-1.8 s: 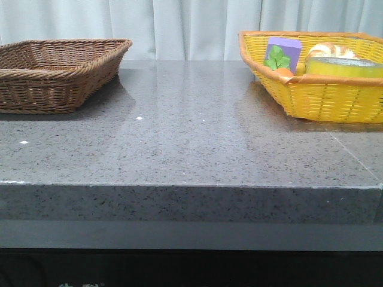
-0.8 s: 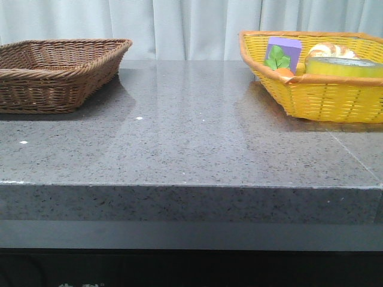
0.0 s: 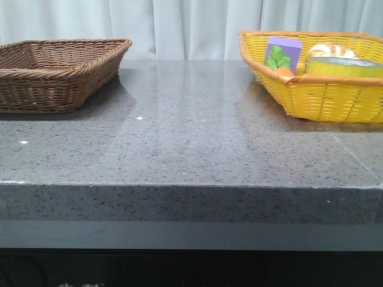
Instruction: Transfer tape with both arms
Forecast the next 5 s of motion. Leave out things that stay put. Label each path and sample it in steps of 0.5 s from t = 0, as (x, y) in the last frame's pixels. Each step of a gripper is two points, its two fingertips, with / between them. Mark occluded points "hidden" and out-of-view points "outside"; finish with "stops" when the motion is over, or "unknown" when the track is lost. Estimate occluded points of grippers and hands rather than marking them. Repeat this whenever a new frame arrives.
yellow tape roll: (345, 81) (345, 81) (345, 81) (345, 81) (345, 81) (344, 71) (320, 26) (235, 9) (186, 58) (180, 91) (186, 97)
robot's right gripper: outside outside outside outside (363, 60)/outside (365, 81)/(380, 83) (354, 29)/(368, 31) (251, 2)/(264, 4) (190, 57)/(203, 56) (189, 83)/(209, 78) outside

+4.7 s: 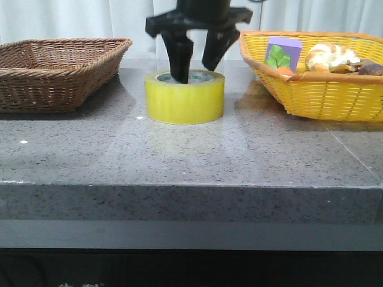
yellow tape roll: (186, 97) (186, 97) (186, 97) (186, 97) (186, 97) (186, 97) (186, 97) (186, 97) (185, 91) (182, 72) (145, 24)
robot's left gripper: outside outside outside outside outside outside/(157, 6) (180, 54)/(205, 64) (189, 87)/(212, 98) (192, 101)/(207, 109) (194, 103)/(202, 107) outside
robot's right gripper: (184, 71)/(210, 66) outside outside outside outside stops

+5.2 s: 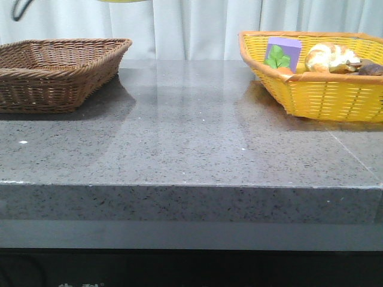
yellow tape roll: (124, 0) (27, 0) (30, 57) (35, 65) (40, 73) stops
robot's left gripper: outside outside (50, 57)/(59, 59) (46, 59)/(67, 64) (36, 0)/(60, 1) outside outside outside outside outside outside

